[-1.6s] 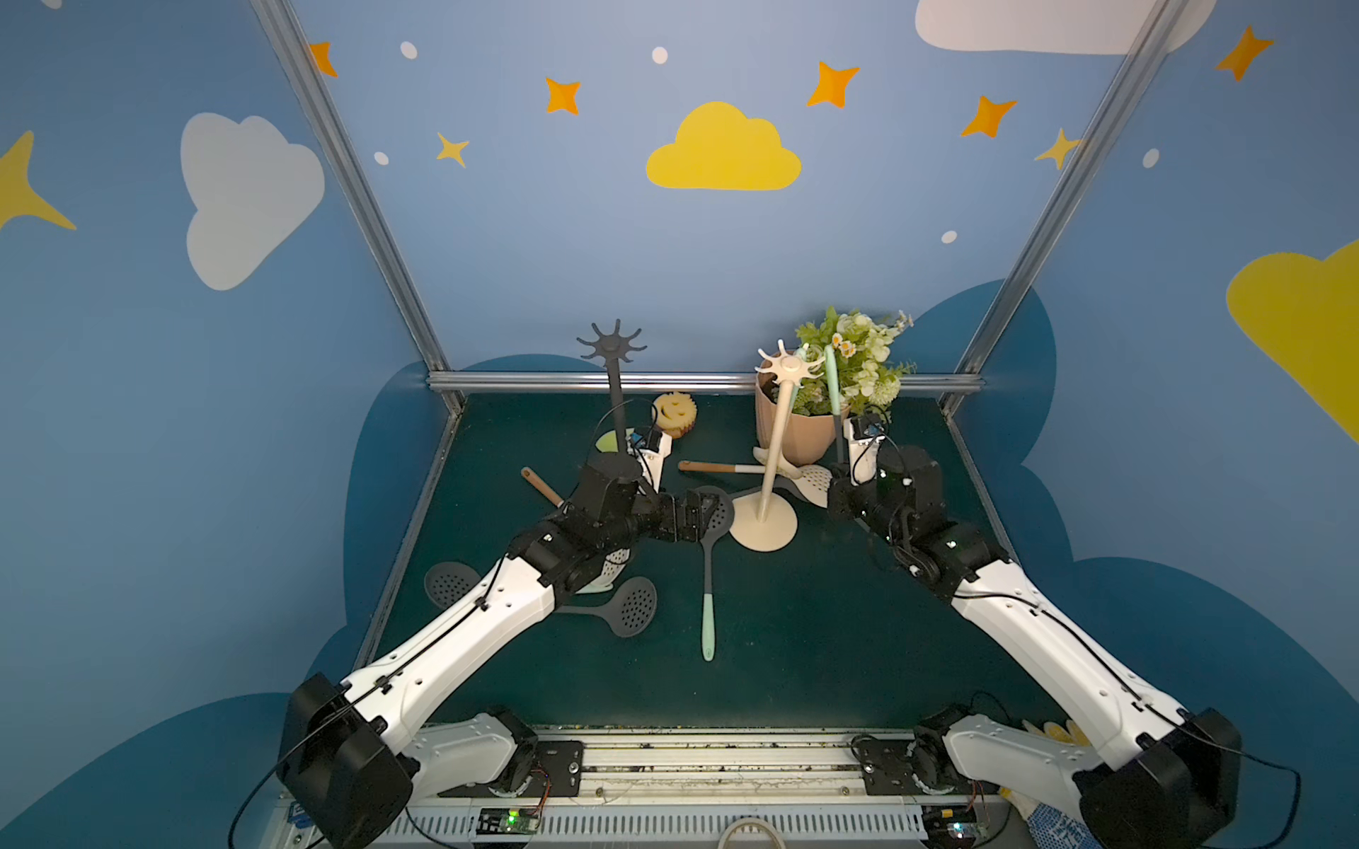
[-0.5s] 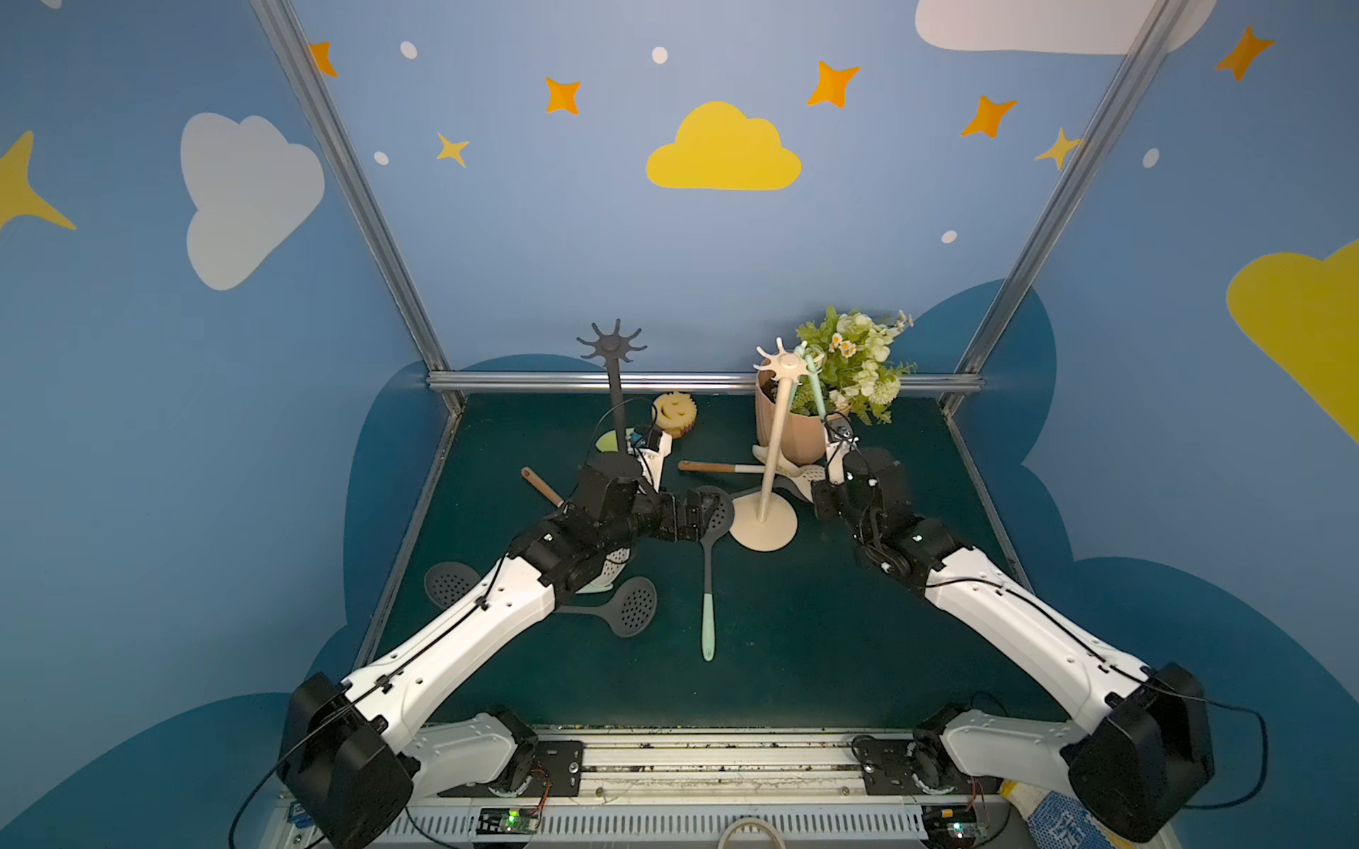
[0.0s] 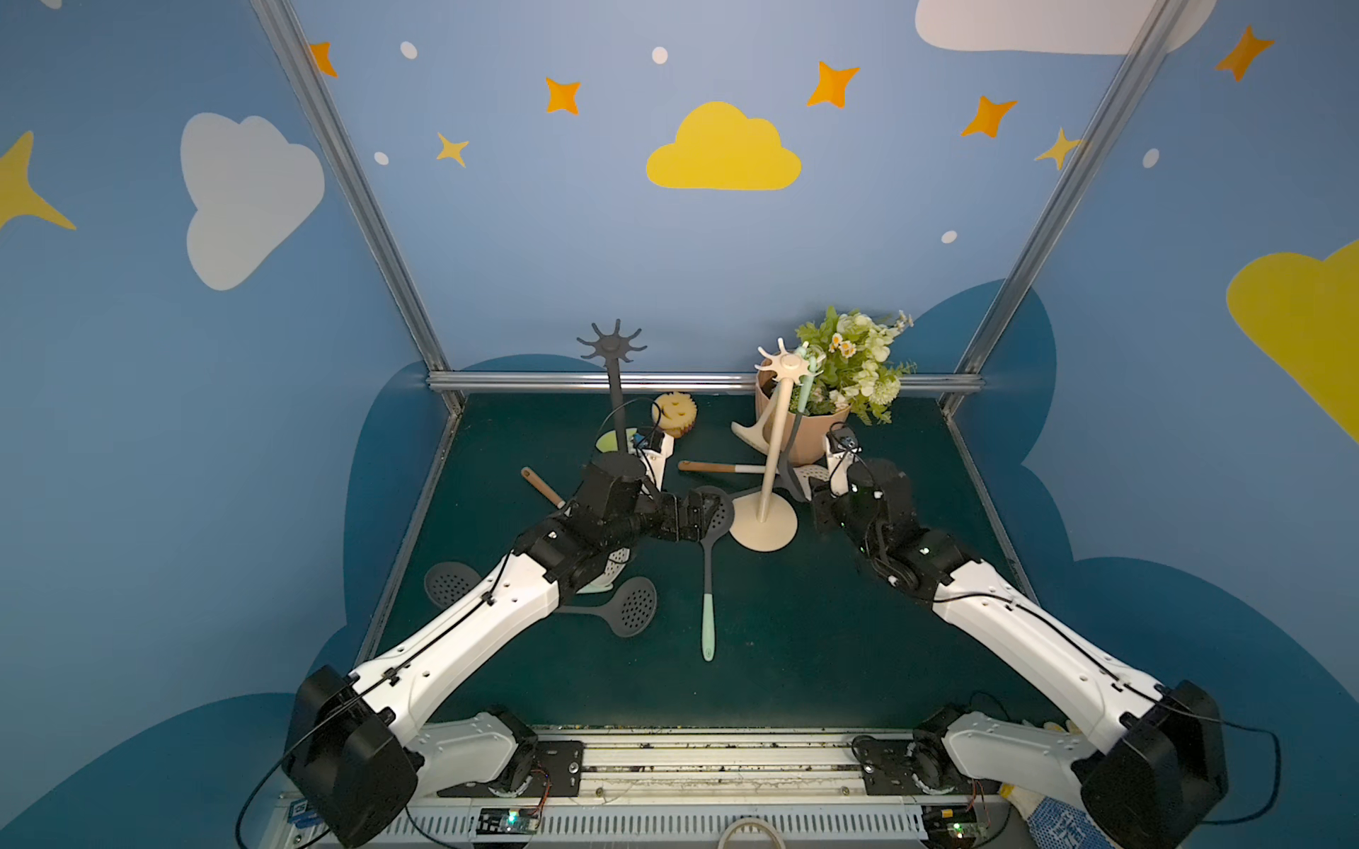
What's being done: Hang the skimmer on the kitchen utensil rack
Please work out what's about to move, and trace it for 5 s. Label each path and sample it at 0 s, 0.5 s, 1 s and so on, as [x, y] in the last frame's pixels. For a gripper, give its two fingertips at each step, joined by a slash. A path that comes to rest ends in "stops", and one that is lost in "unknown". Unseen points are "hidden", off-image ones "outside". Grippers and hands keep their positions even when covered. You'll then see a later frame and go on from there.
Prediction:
grey skimmer with mint handle: [709, 556] [709, 556] [709, 556] [709, 556] [709, 556] [713, 557] [718, 561] [724, 579] [731, 607] [738, 634] [747, 620]
left gripper: [718, 501]/[711, 531] [717, 501]/[707, 531] [716, 501]/[703, 531] [705, 499]/[688, 524] [699, 499]/[686, 518] [701, 503]/[689, 519] [698, 510]/[689, 523] [708, 526]/[700, 537] [727, 546]/[720, 557] [746, 567]/[740, 578] [762, 554]/[754, 567]
right gripper: [809, 486]/[828, 480] [808, 523]/[823, 532] [807, 560]/[818, 584] [807, 567]/[820, 592] [807, 567]/[820, 592] [808, 567]/[820, 592] [805, 568]/[816, 593] [799, 571]/[808, 593] [792, 573]/[800, 591] [786, 576]/[791, 589] [798, 571]/[803, 582]

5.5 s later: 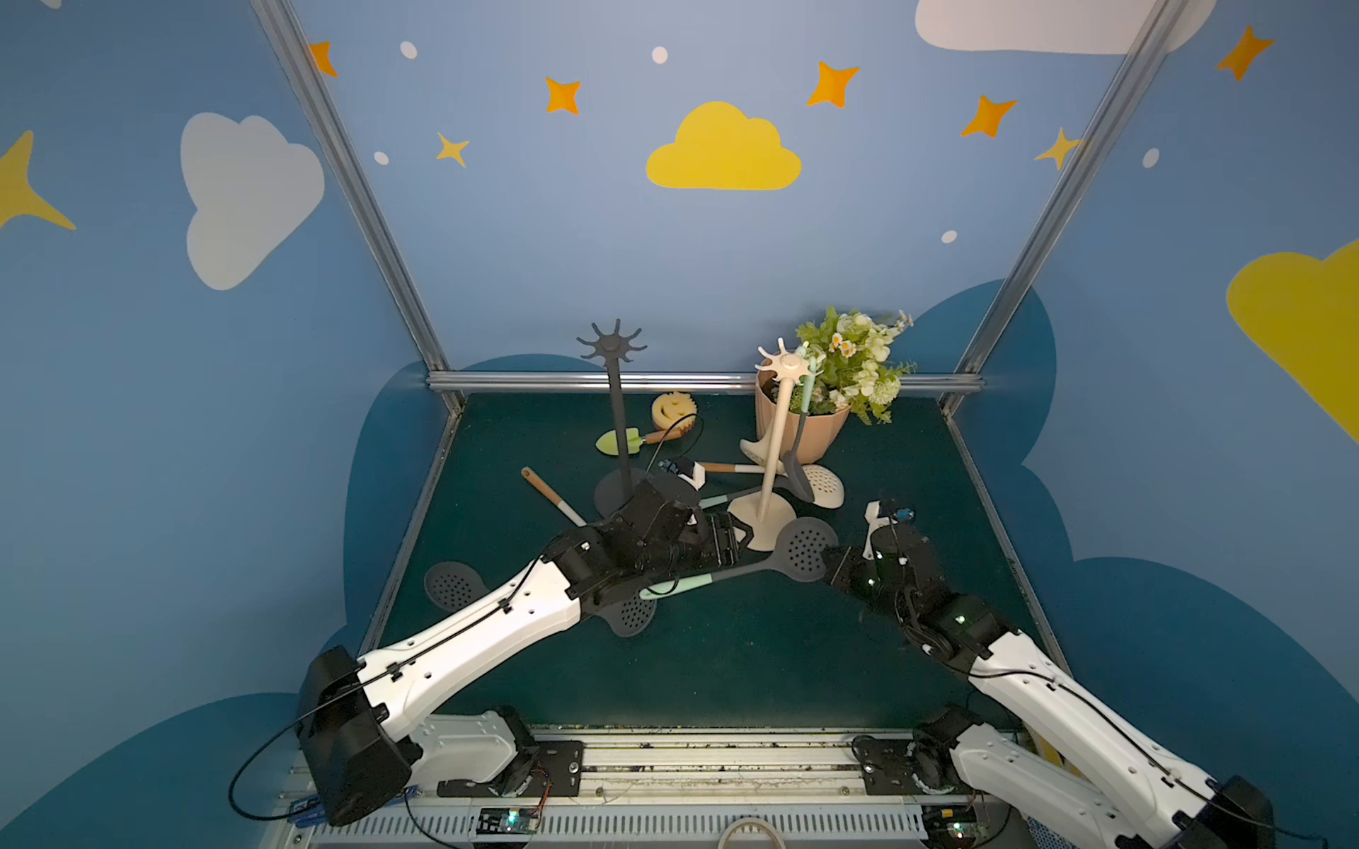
grey skimmer with mint handle: [756, 562] [788, 535] [792, 531] [792, 528] [774, 531] [765, 560] [779, 567] [792, 575] [794, 562] [796, 550] [798, 537]
left gripper: [754, 533]/[745, 562] [745, 531]/[737, 554] [746, 514]/[742, 536] [745, 498]/[743, 518] [735, 489]/[733, 502] [732, 495]/[732, 505] [753, 495]/[750, 505] [773, 495]/[769, 505] [767, 494]/[763, 506] [762, 493]/[757, 507] [756, 492]/[752, 507]
right gripper: [826, 552]/[826, 562] [847, 552]/[845, 562] [852, 555]/[849, 566] [857, 557]/[851, 569] [851, 553]/[841, 573] [798, 553]/[804, 583] [784, 539]/[781, 560] [771, 524]/[758, 537] [779, 514]/[770, 526] [786, 504]/[782, 516] [794, 495]/[794, 505]

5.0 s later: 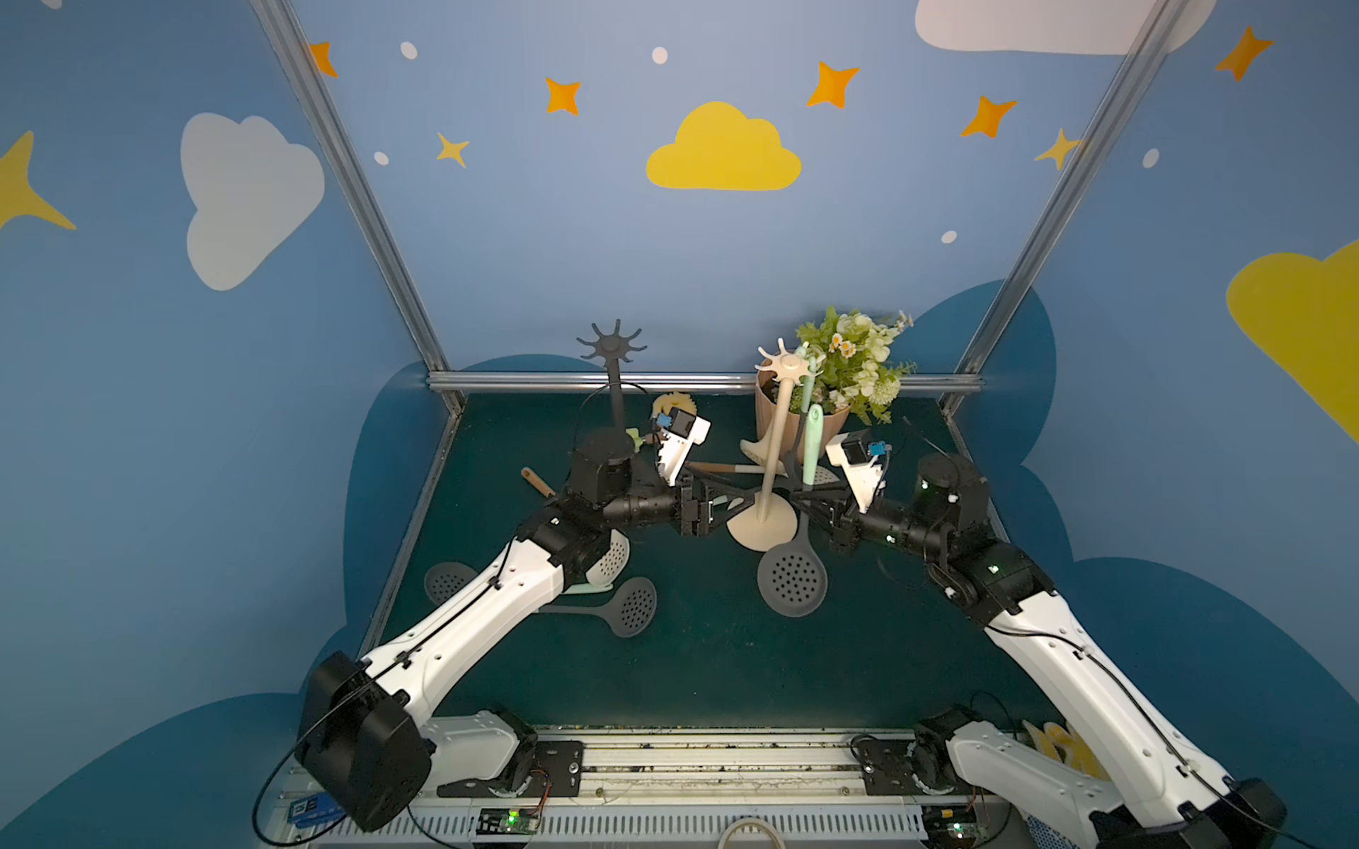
grey skimmer with mint handle: [798, 537] [796, 549] [804, 538] [821, 518] [840, 507] [849, 508] [837, 529] [819, 552] stops
left gripper: [756, 492]/[752, 507] [807, 482]/[801, 500] [823, 469]/[819, 482] [823, 450]/[821, 461] [837, 445]/[835, 456] [846, 446]/[844, 456] [842, 463]/[839, 473] [836, 482]/[831, 491] [833, 487]/[829, 497] stops
right gripper: [794, 495]/[794, 505] [789, 502]/[789, 512] [806, 492]/[801, 508] [837, 487]/[823, 506] [856, 501]/[839, 511] [863, 503]/[841, 515] [866, 493]/[842, 514] [859, 474]/[832, 498] [842, 456]/[822, 474] [824, 437]/[811, 450] [828, 425]/[816, 438]

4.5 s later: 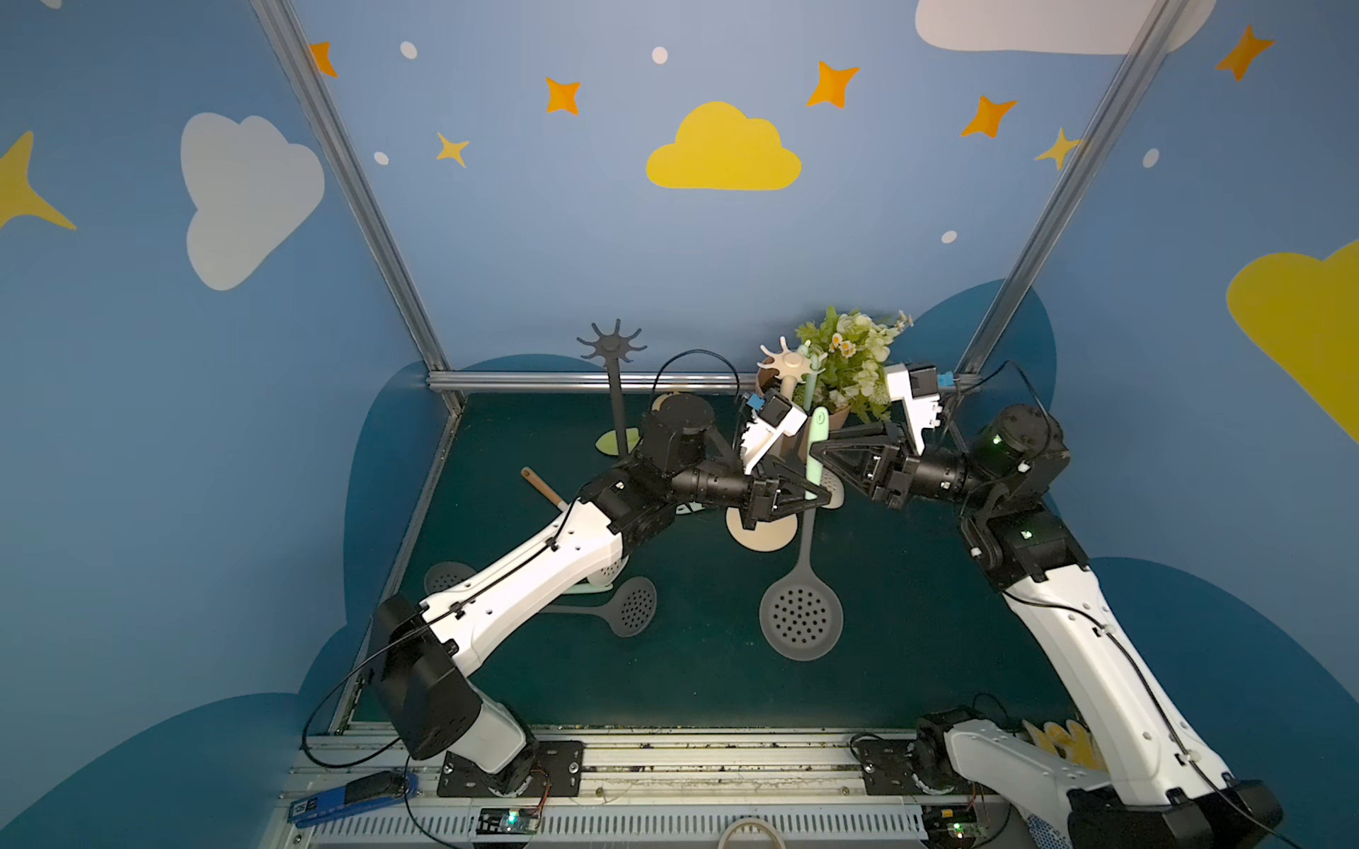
grey skimmer with mint handle: [807, 565] [810, 555] [813, 545] [820, 532] [830, 516] [840, 504] [850, 493] [853, 488] [849, 486] [847, 484] [831, 474]
left gripper: [830, 492]/[826, 503] [831, 496]/[827, 505] [832, 499]/[828, 508] [831, 497]/[827, 506] [828, 486]/[824, 497] [836, 476]/[833, 487] [844, 467]/[842, 477] [846, 463]/[844, 473] [843, 461]/[841, 471] [841, 458]/[839, 469] [832, 461]/[827, 479]
right gripper: [824, 437]/[811, 450] [828, 425]/[816, 438] [832, 413]/[821, 425] [851, 425]/[838, 438] [892, 475]/[873, 486] [895, 483]/[875, 494] stops

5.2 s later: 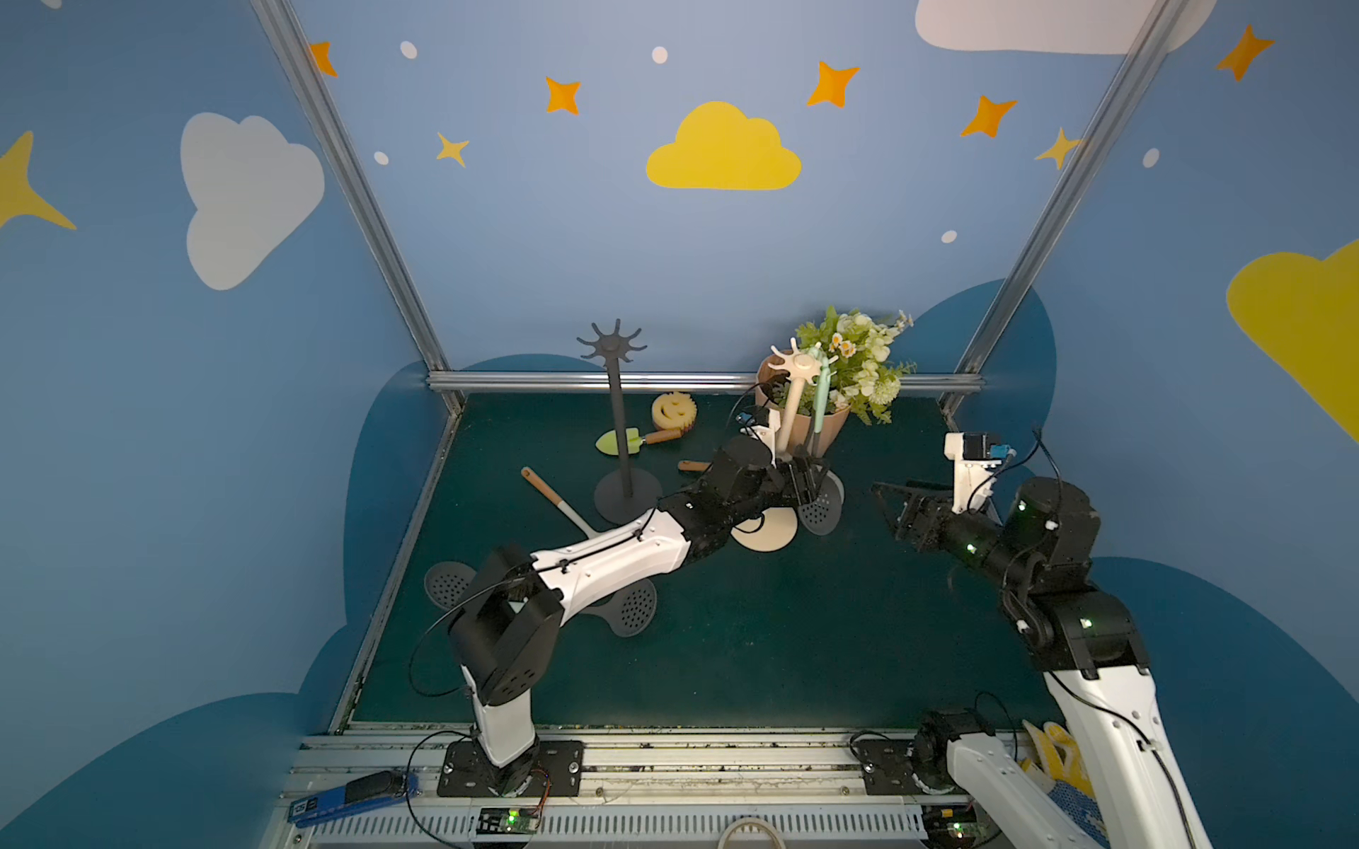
left gripper: [824, 463]/[818, 488] [751, 489]/[747, 513] [733, 483]/[728, 506] [734, 466]/[726, 488] [727, 454]/[720, 475] [732, 457]/[725, 473] [740, 455]/[732, 469] [754, 456]/[745, 474] [755, 456]/[745, 477] [734, 449]/[726, 472] [719, 456]/[712, 475]
right gripper: [890, 482]/[873, 488] [891, 491]/[875, 508] [894, 506]/[877, 525] [889, 511]/[874, 530] [894, 501]/[880, 518] [902, 499]/[888, 518] [902, 497]/[888, 515] [890, 495]/[878, 512] [874, 496]/[866, 514] [853, 505]/[851, 527] [838, 515]/[835, 538]

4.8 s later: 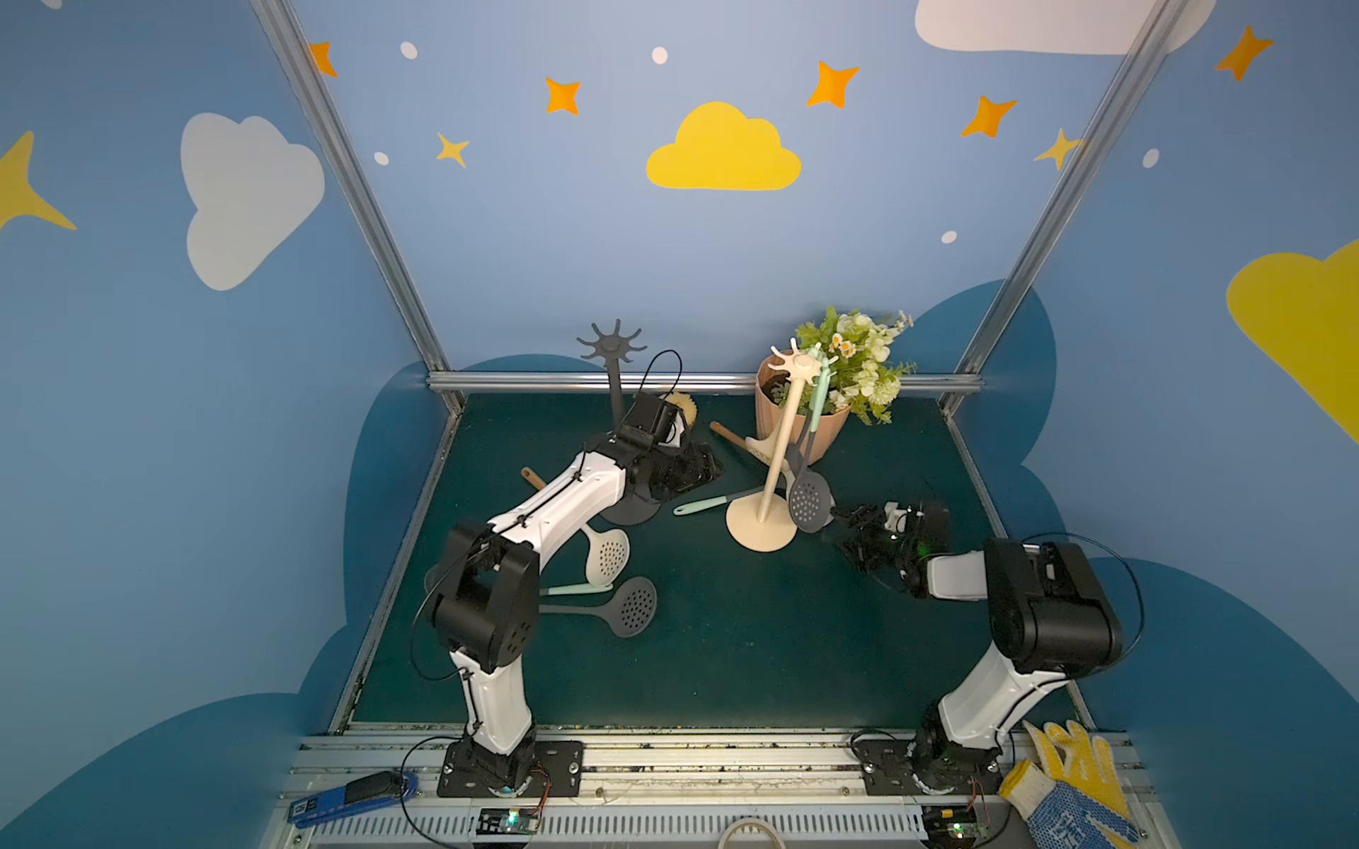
cream skimmer with wooden handle: [786, 480] [786, 480] [786, 480] [789, 475] [794, 467] [806, 463] [812, 467] [821, 471] [842, 472] [859, 478] [856, 493]
right gripper: [839, 516]/[837, 541] [835, 513]/[832, 533] [831, 510]/[827, 524] [836, 503]/[831, 515] [845, 495]/[838, 506] [857, 485]/[853, 495] [868, 487]/[864, 497] [883, 488]/[879, 499] [909, 487]/[905, 499] [942, 483]/[938, 498] [979, 474]/[972, 497]

